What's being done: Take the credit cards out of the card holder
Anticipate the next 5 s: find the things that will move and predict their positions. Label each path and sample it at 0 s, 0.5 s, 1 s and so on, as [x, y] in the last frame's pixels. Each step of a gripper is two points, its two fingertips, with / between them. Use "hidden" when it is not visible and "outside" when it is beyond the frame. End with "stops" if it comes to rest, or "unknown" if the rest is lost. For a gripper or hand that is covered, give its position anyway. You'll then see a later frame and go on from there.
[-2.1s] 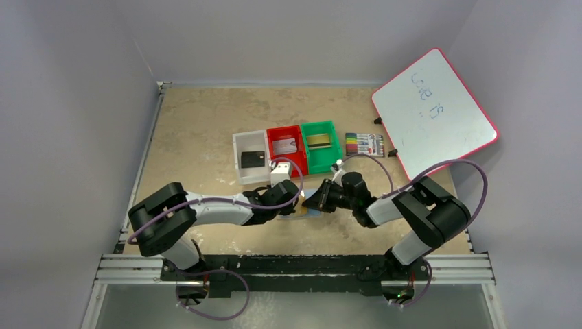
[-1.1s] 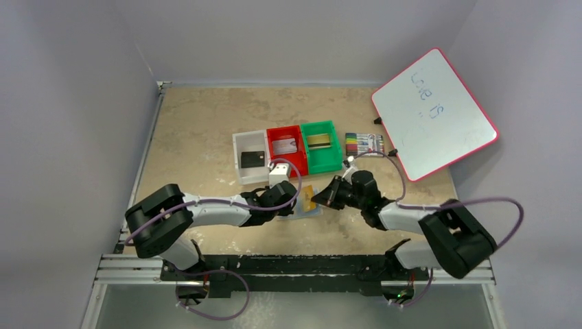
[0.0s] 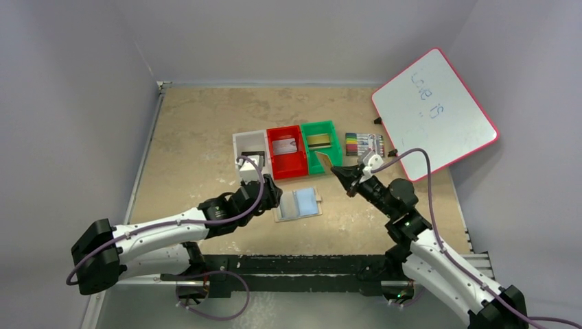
gold credit card: [325, 162] [328, 133] hidden hidden hidden hidden hidden hidden [319, 142] stops
robot's left gripper: [272, 191]/[281, 190] [265, 191]/[273, 191] [259, 192]/[268, 192] [254, 192]/[264, 191] [253, 192]/[263, 191] [251, 193]/[262, 192] [251, 193]/[262, 192] [251, 194]/[262, 193] [242, 193]/[253, 191] [228, 192]/[239, 189] [227, 193]/[237, 189]
robot's right gripper: [331, 167]/[331, 167] [336, 138]/[336, 138] [329, 134]/[329, 134] [323, 136]/[323, 136] [321, 138]/[321, 138] [319, 136]/[319, 136] [320, 142]/[320, 138] [320, 137]/[322, 126] [307, 146]/[323, 138] [283, 196]/[298, 191] [278, 205]/[294, 199]

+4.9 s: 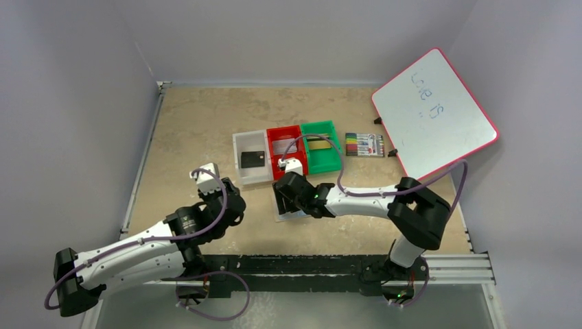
robot's left gripper: [226, 192]/[237, 189] [227, 195]/[238, 192] [231, 196]/[242, 193] [232, 196]/[243, 193] [231, 195]/[242, 192] [238, 198]/[252, 195] [261, 198]/[275, 194] [273, 202]/[285, 197] [283, 208]/[292, 205] [298, 199]/[304, 197] [308, 202]/[313, 201]
robot's right gripper: [279, 204]/[295, 199] [281, 204]/[291, 201] [282, 204]/[285, 203] [279, 207]/[293, 202] [282, 203]/[282, 203] [284, 202]/[284, 202] [287, 206]/[287, 206] [289, 202]/[289, 202] [290, 202]/[291, 202] [303, 190]/[313, 192] [320, 185]/[328, 187]

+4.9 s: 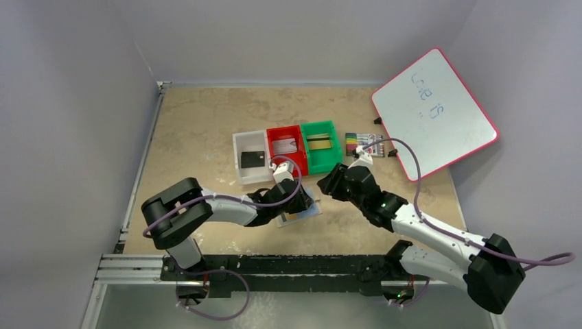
robot's left gripper: [306, 202]/[312, 201] [296, 189]/[304, 188] [270, 206]/[279, 204] [272, 207]/[281, 206] [275, 210]/[282, 208] [278, 208]/[281, 208] [278, 208]/[279, 208] [279, 208]/[280, 207] [277, 209]/[281, 208] [282, 209]/[284, 209] [286, 207]/[287, 207]
robot's right gripper: [319, 183]/[328, 185] [311, 189]/[318, 190] [293, 203]/[298, 203] [288, 206]/[292, 205] [289, 208]/[293, 208] [291, 209]/[291, 209] [292, 207]/[292, 207] [296, 206]/[296, 206] [295, 208]/[297, 208] [295, 206]/[297, 206] [300, 205]/[300, 205]

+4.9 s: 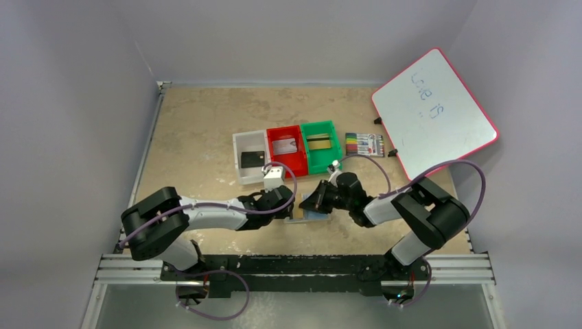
gold credit card: [297, 207] [302, 204] [303, 206] [303, 206] [307, 206] [307, 205] [307, 205] [309, 205] [315, 204] stops
robot's left gripper: [286, 207]/[287, 207] [286, 206]/[287, 206] [285, 204]/[290, 204] [297, 206]/[301, 206] [297, 205]/[299, 205] [296, 205]/[298, 205] [296, 205]/[298, 205] [296, 205]/[298, 206] [296, 205]/[297, 205] [291, 206]/[296, 206] [301, 206]/[306, 207]
robot's right gripper: [299, 205]/[299, 205] [305, 202]/[305, 202] [307, 206]/[307, 206] [307, 206]/[307, 206] [311, 205]/[311, 205] [310, 204]/[311, 205] [310, 203]/[312, 204] [313, 203]/[313, 203] [320, 202]/[320, 202] stops

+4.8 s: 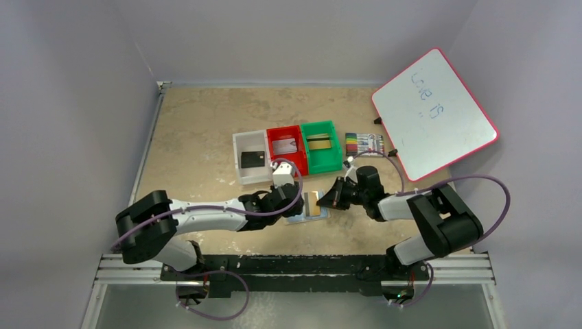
gold credit card: [313, 204] [314, 203] [316, 202] [318, 198] [323, 180] [328, 162] [330, 146] [325, 141] hidden hidden hidden
robot's left gripper: [296, 201]/[303, 201] [305, 209]/[309, 210] [307, 209]/[308, 209] [306, 208]/[307, 208] [302, 209]/[303, 209] [283, 198]/[289, 198] [266, 201]/[274, 201] [253, 204]/[269, 202] [247, 204]/[263, 202] [239, 205]/[256, 202] [237, 205]/[253, 203]
robot's right gripper: [317, 202]/[317, 202] [322, 200]/[322, 200] [321, 201]/[321, 201] [322, 200]/[322, 200] [336, 192]/[336, 192] [342, 170]/[342, 170] [335, 147]/[335, 147] [335, 146]/[335, 146] [324, 141]/[324, 141] [321, 136]/[321, 136] [320, 136]/[320, 136]

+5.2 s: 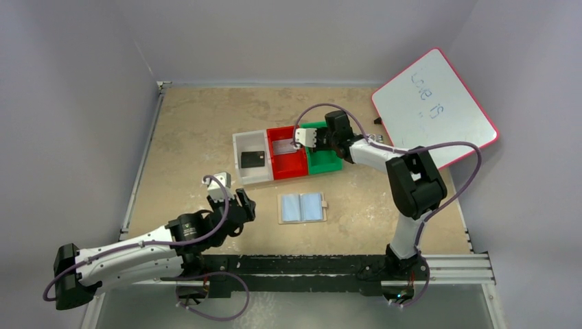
robot's right gripper: [320, 136]/[320, 136] [320, 139]/[320, 133] [318, 127]/[324, 118] [319, 152]/[319, 152] [321, 150]/[321, 150] [319, 146]/[319, 146] [317, 143]/[317, 143] [316, 149]/[316, 149] [314, 145]/[314, 145] [313, 141]/[314, 141] [316, 138]/[322, 137]

